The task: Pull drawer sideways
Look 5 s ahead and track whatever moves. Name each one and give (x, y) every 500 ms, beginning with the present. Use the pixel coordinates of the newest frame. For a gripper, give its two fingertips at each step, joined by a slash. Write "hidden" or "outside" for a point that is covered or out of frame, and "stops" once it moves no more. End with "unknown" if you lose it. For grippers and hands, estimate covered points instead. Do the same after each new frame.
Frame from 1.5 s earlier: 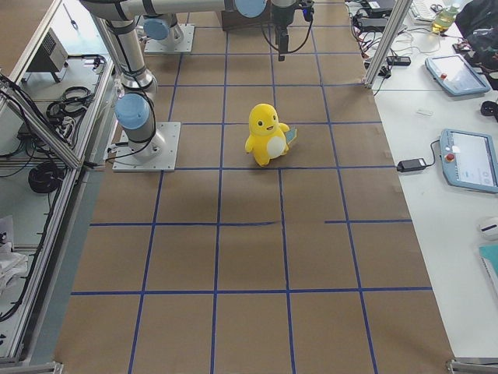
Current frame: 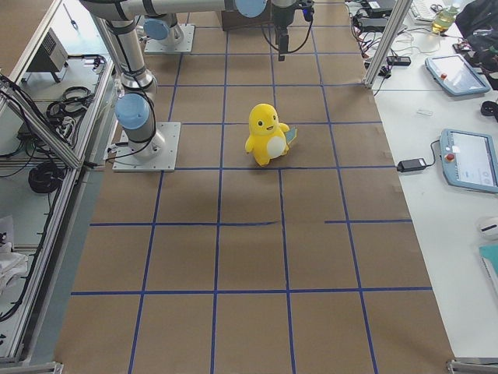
robot's left gripper: outside outside/(279, 11) (273, 1)/(274, 19) (271, 3)/(270, 21) (268, 0)/(264, 18) outside/(261, 17) outside/(261, 14) outside/(265, 11) outside/(265, 5) stops

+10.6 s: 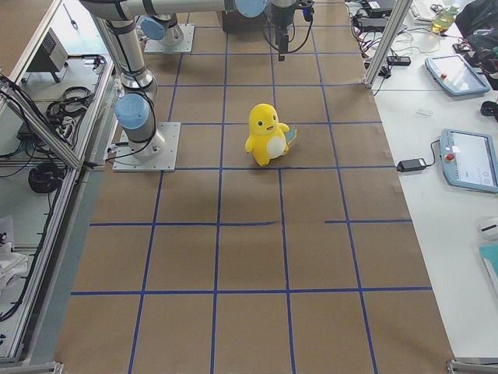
robot's left gripper: (272, 7)/(271, 11) (272, 9)/(272, 13) (274, 11)/(273, 15) (275, 12)/(274, 16) (275, 13)/(274, 18) (276, 15)/(275, 19) (276, 10)/(273, 18) (279, 2)/(274, 19) (282, 1)/(278, 19) (283, 3)/(280, 17) outside

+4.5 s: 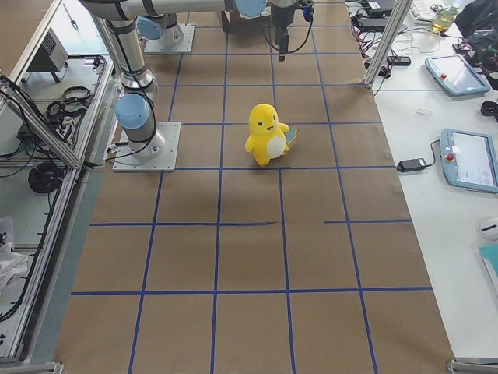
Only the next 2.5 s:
robot's left gripper: (283, 2)/(280, 16) outside outside outside outside outside

